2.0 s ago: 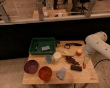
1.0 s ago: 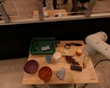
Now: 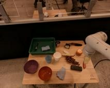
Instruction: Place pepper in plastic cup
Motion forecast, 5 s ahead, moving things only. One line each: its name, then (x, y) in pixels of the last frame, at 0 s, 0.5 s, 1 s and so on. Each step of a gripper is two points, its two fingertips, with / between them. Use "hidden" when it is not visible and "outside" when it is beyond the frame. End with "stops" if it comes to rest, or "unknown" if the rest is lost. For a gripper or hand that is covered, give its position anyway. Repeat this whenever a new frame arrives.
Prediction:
red chili pepper: (85, 63) (85, 63) (85, 63) (85, 63) (85, 63) (85, 63) (85, 63) (85, 63) (85, 63) (83, 61) (80, 59)
robot's right gripper: (85, 63)/(82, 51) (85, 63)/(82, 51) (85, 63)/(82, 51) (89, 63)/(84, 51) (93, 63)/(85, 52) (93, 63)/(86, 52) (91, 64)/(84, 54) (89, 66)/(82, 56) (87, 66)/(81, 59) (84, 63)/(83, 62) (85, 60)/(84, 59)

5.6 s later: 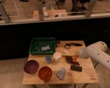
red chili pepper: (76, 56) (76, 56) (76, 56) (68, 52) (66, 51) (64, 50) (61, 49) (56, 48) (52, 47) (47, 49) (46, 50)
robot's right gripper: (77, 56)/(77, 55) (77, 56)/(76, 55) (76, 55)/(76, 55) (69, 51)/(68, 51) (62, 48)/(61, 48) (62, 49)/(61, 48) (62, 49)/(61, 48) (56, 47)/(56, 47) (51, 46)/(51, 46) (47, 49)/(46, 49) (45, 50)/(45, 50)

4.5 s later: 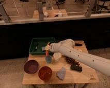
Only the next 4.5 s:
red chili pepper: (47, 49) (46, 50) (45, 50) (45, 50) (45, 50) (46, 51) (46, 51) (46, 52) (47, 53) (48, 55)
robot's right gripper: (47, 49)/(46, 49) (45, 50)/(45, 50) (44, 50)/(44, 50) (44, 50)/(44, 50) (45, 51)/(44, 51) (46, 51)/(46, 51) (46, 52)/(46, 52) (46, 52)/(46, 52) (48, 52)/(45, 54) (50, 52)/(44, 56)

